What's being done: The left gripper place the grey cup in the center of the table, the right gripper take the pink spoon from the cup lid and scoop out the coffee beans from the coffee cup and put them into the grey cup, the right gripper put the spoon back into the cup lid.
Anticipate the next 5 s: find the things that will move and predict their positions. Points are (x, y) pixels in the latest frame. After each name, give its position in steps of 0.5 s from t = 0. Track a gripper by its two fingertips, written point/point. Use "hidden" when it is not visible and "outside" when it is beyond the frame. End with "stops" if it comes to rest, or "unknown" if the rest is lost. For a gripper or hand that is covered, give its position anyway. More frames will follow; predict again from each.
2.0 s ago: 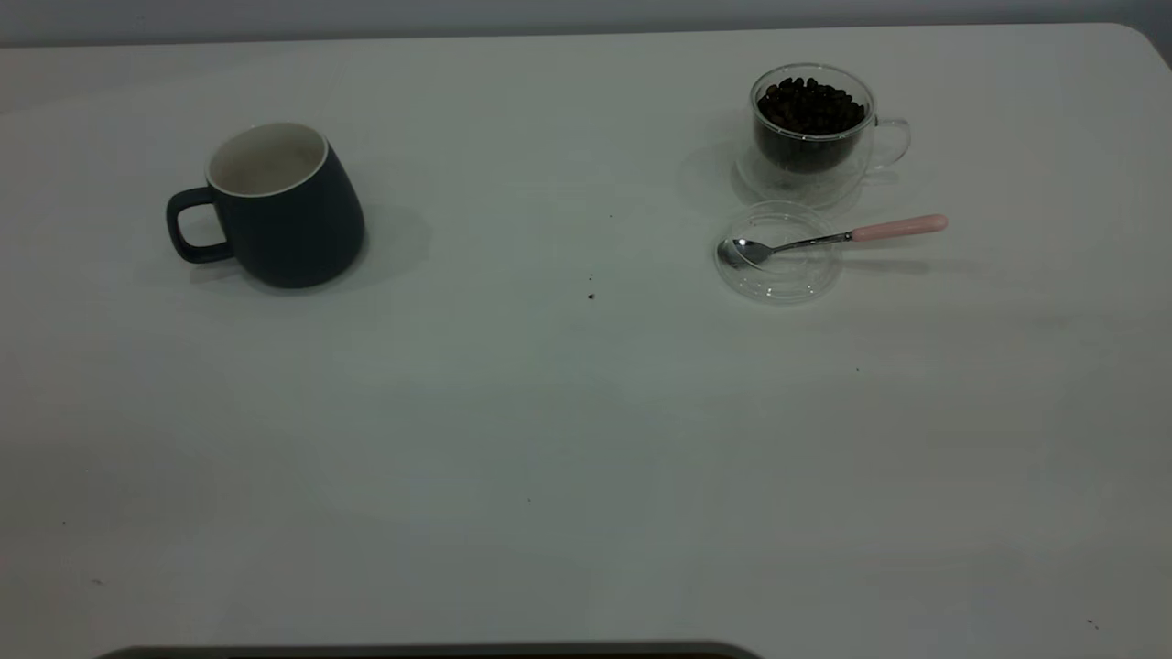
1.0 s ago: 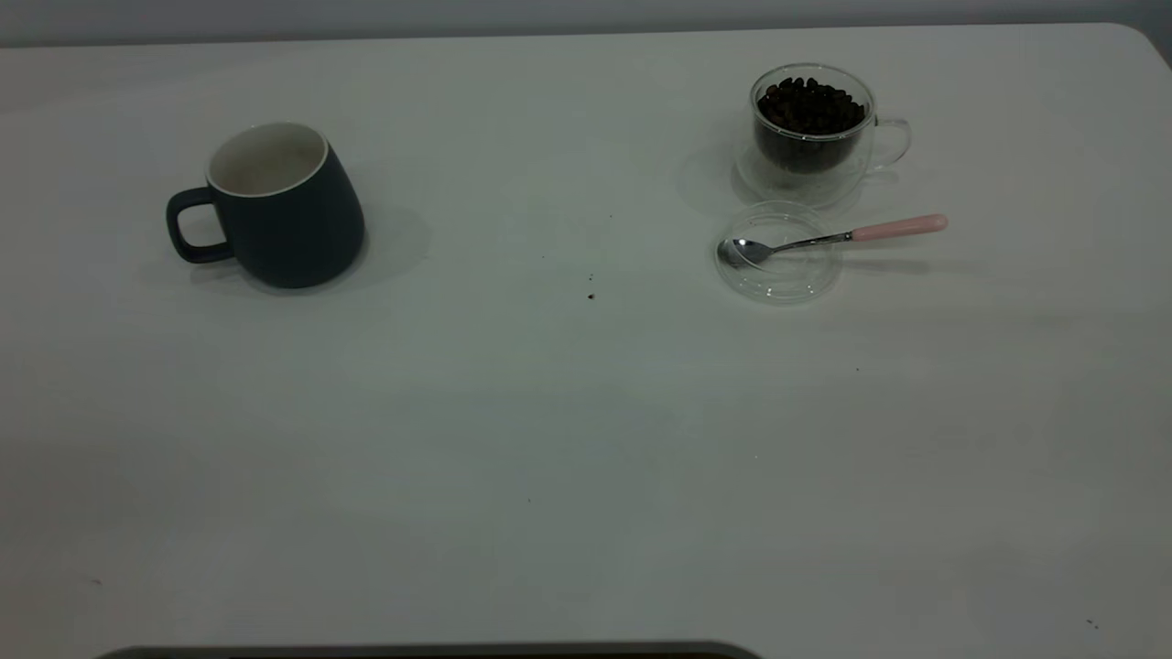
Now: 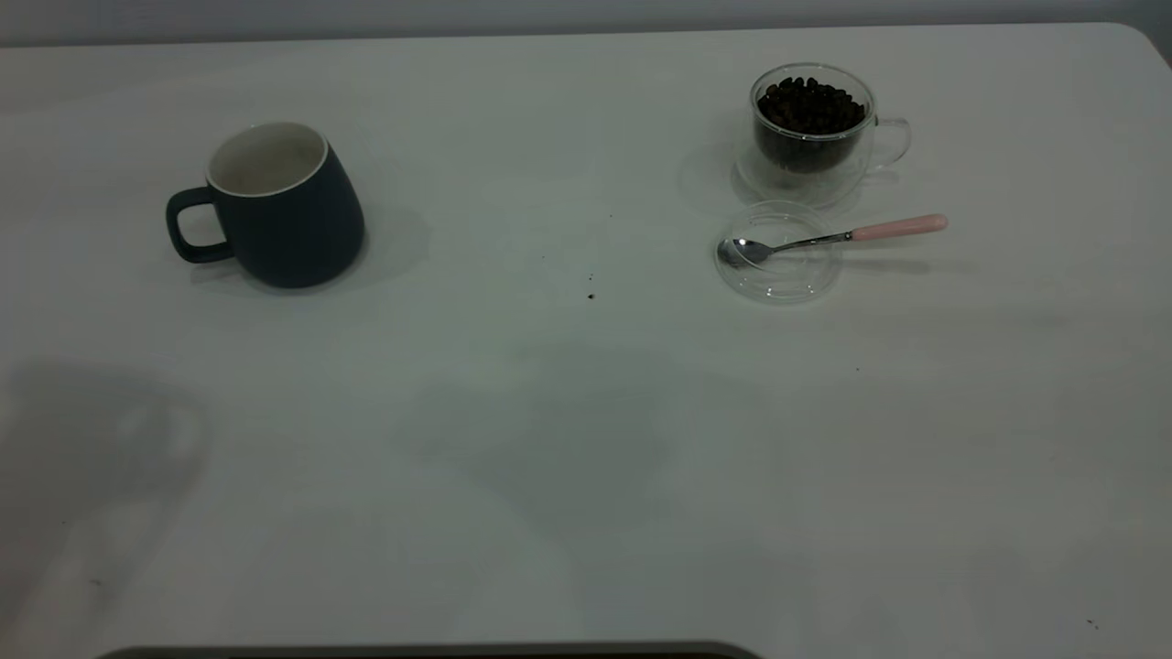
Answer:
dark grey mug: (276, 205) (276, 205) (276, 205) (280, 209) (332, 212) (442, 203) (501, 194) stops
robot's left gripper: outside outside (5, 112)/(43, 154) (172, 164)/(173, 220) (261, 174)/(262, 229) (374, 165)/(381, 221) (412, 155)/(418, 211) (144, 23)/(169, 61) outside outside outside

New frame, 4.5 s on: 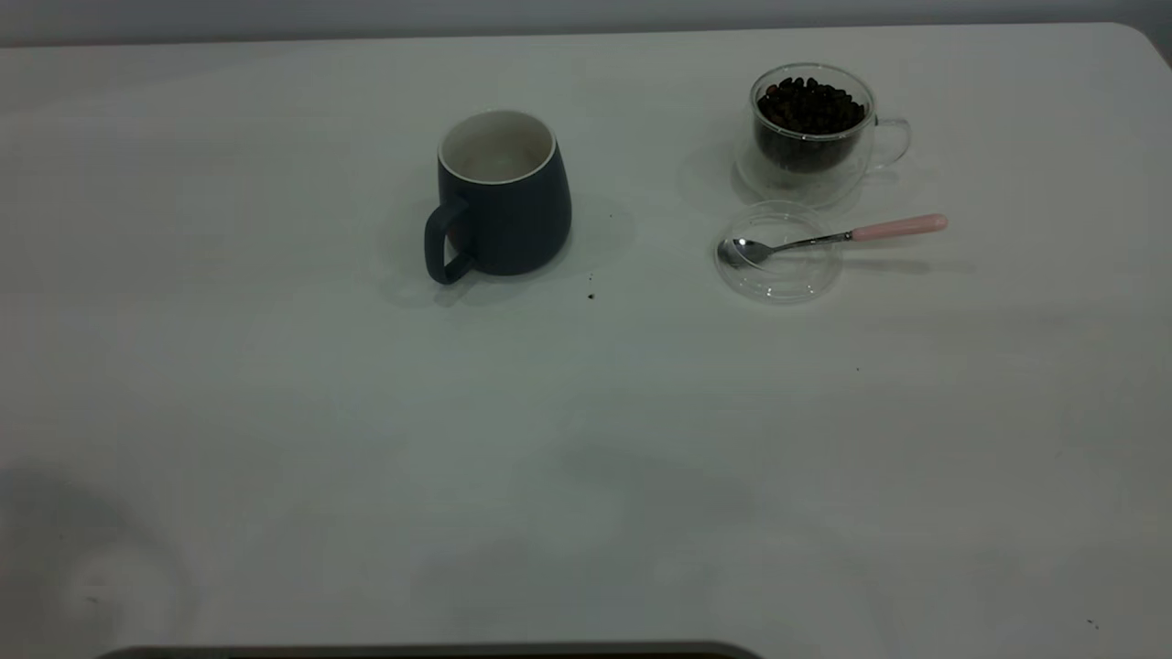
robot's right gripper: outside outside outside outside outside outside outside outside (1019, 146)/(1074, 152) (972, 195)/(1005, 220) (958, 185)/(975, 217)

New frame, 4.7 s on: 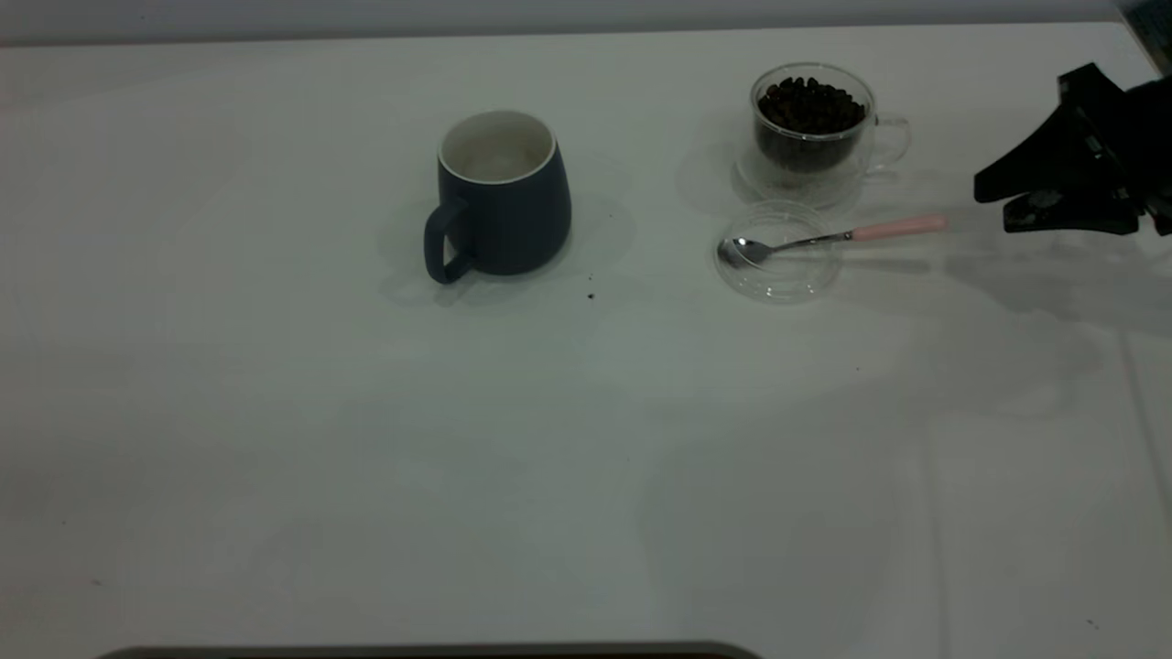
pink-handled spoon: (837, 238) (824, 236) (814, 234) (806, 235) (797, 236) (797, 236) (812, 234) (869, 221) (892, 163) (892, 111) (887, 94)
clear glass lid: (778, 253) (766, 248) (757, 245) (750, 245) (742, 243) (742, 243) (751, 246) (780, 252) stops
robot's right gripper: (979, 187)/(1005, 217) (950, 203)/(966, 236) (917, 210)/(929, 244) (894, 198)/(903, 234) (879, 209)/(891, 245) (853, 220)/(866, 256) (853, 233)/(856, 242) (936, 220)/(939, 229) (978, 128)/(981, 137) (969, 18)/(973, 27) (948, 87)/(951, 97)

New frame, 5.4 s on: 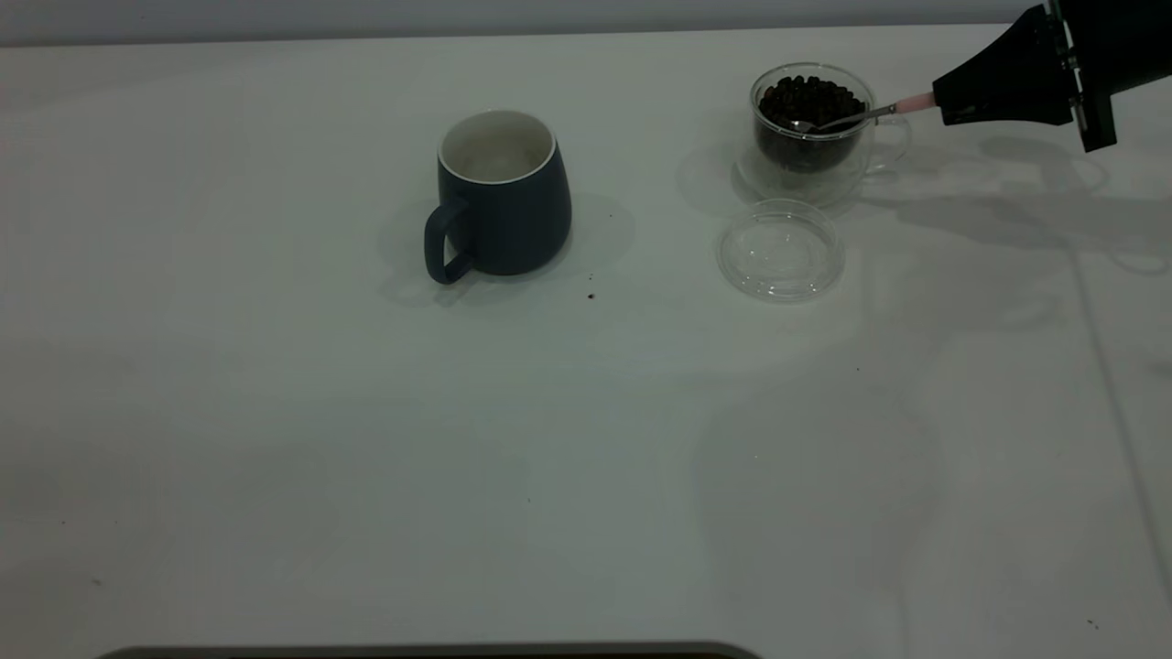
pink-handled spoon: (877, 112) (874, 110) (903, 92) (908, 94) (915, 94) (917, 87) (920, 71) (925, 56) (927, 37) (930, 16) (880, 2)
robot's right gripper: (941, 101)/(945, 111) (938, 97)/(941, 108) (967, 81)/(970, 93) (969, 87)/(971, 98) (983, 82)/(986, 93) (982, 73)/(985, 84) (983, 63)/(986, 75) (993, 46)/(996, 58) (995, 26)/(998, 38) (999, 3)/(1001, 16) outside/(956, 0)

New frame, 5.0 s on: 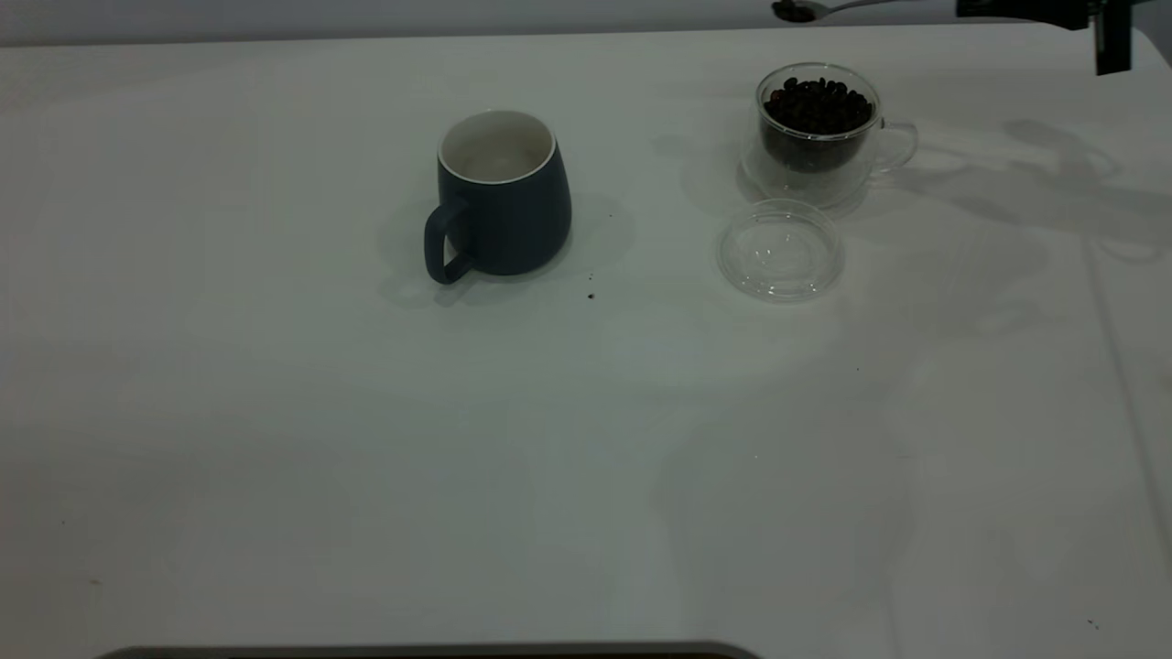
pink-handled spoon: (892, 2) (749, 4) (606, 7) (574, 24) (577, 47) (580, 69) (685, 69) (829, 61) (898, 156) (870, 224) (851, 248)
robot's right gripper: outside/(961, 1) outside outside outside/(675, 4) (657, 33)/(662, 44) (657, 62)/(663, 68) (642, 52)/(647, 55) outside (980, 147)/(984, 155) (937, 220)/(941, 229) (908, 250)/(912, 260)

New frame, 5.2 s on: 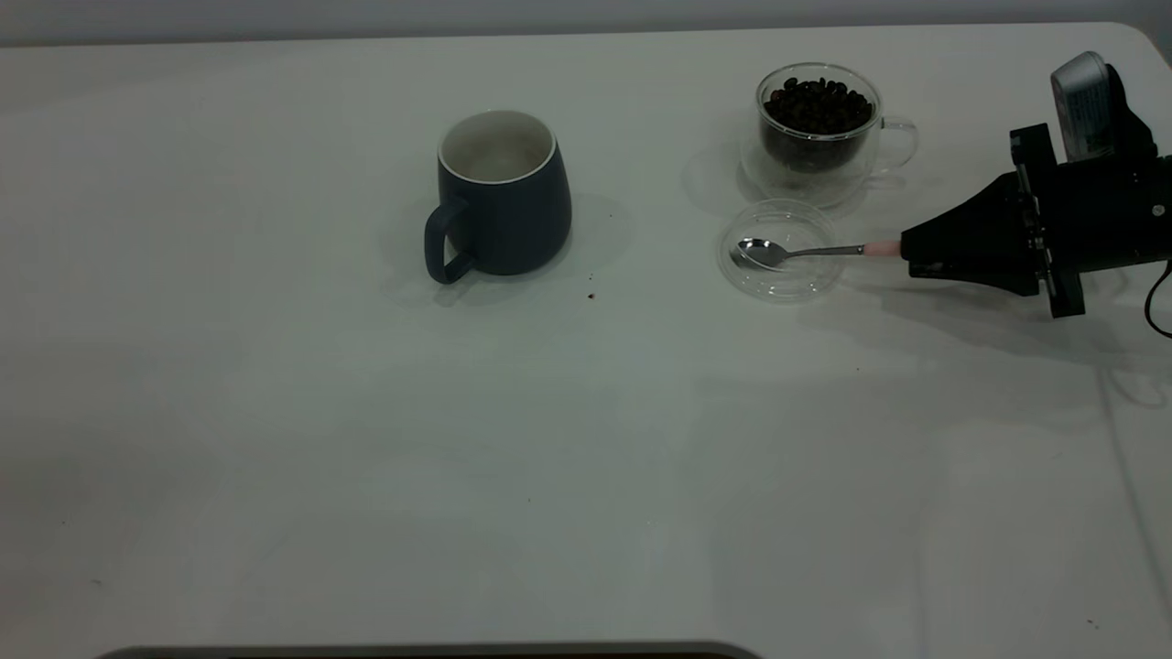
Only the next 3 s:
robot's right gripper: (907, 248)/(913, 263) (936, 204)/(965, 234) (1008, 18)/(1064, 27) outside outside outside outside

